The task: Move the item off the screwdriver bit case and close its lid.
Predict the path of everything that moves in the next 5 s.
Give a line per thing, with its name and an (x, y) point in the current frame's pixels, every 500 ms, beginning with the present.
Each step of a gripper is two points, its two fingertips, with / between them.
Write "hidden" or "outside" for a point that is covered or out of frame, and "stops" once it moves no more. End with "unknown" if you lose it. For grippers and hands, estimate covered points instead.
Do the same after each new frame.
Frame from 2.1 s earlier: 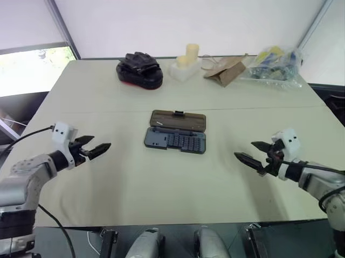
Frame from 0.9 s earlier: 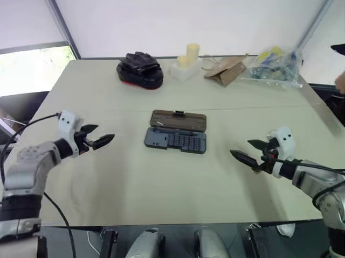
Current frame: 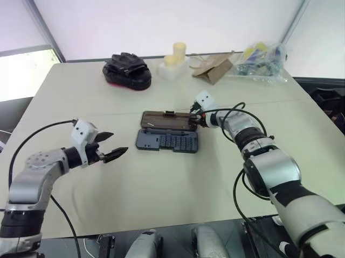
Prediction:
screwdriver bit case with translucent lid: (168, 132) (176, 145) (186, 140) (171, 152) (166, 158) (169, 157) (172, 156) (178, 152) (184, 148) (182, 152) (179, 162)
left gripper: (128, 148)/(114, 134) (129, 144)/(112, 131) (135, 142)/(119, 130) (136, 144)/(121, 130) (135, 147)/(121, 133) (134, 150)/(121, 135) (134, 152)/(123, 135) (134, 153)/(121, 136) (133, 153)/(120, 137) (134, 154)/(121, 139) (134, 155)/(122, 140)
right gripper: (188, 120)/(190, 111) (190, 125)/(187, 114) (215, 128)/(215, 115) (206, 140)/(208, 130) (194, 145)/(199, 136) (196, 146)/(202, 137) (198, 150)/(206, 138) (199, 141)/(204, 133) (201, 132)/(201, 128) (203, 136)/(202, 132) (200, 141)/(199, 137)

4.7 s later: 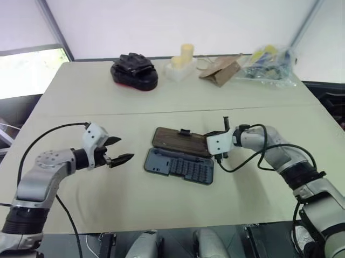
screwdriver bit case with translucent lid: (180, 156) (179, 165) (179, 169) (180, 168) (180, 167) (179, 167) (179, 167) (179, 167) (175, 166) (177, 162) (180, 158)
left gripper: (134, 154)/(122, 139) (135, 155)/(122, 140) (135, 155)/(123, 139) (136, 154)/(123, 139) (147, 158)/(140, 149) (158, 168)/(157, 165) (158, 178)/(157, 176) (161, 177)/(160, 174) (158, 178)/(157, 175) (149, 154)/(148, 151) (141, 129)/(140, 127)
right gripper: (204, 139)/(204, 135) (197, 143)/(196, 139) (195, 145)/(194, 141) (195, 150)/(194, 134) (200, 143)/(205, 120) (204, 136)/(214, 115) (200, 142)/(208, 124) (192, 144)/(195, 137) (190, 146)/(190, 141) (194, 140)/(193, 136) (197, 135)/(196, 131)

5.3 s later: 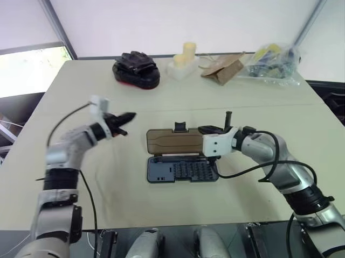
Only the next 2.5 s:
screwdriver bit case with translucent lid: (181, 156) (180, 154) (182, 160) (184, 167) (184, 167) (183, 163)
left gripper: (136, 114)/(135, 113) (156, 136)/(155, 134) (159, 137)/(158, 135) (165, 137)/(164, 135) (174, 140)/(173, 138) (180, 150)/(180, 148)
right gripper: (199, 132)/(198, 128) (198, 136)/(201, 118) (202, 141)/(211, 115) (205, 153)/(216, 134) (193, 190)/(194, 187) (184, 181)/(185, 178)

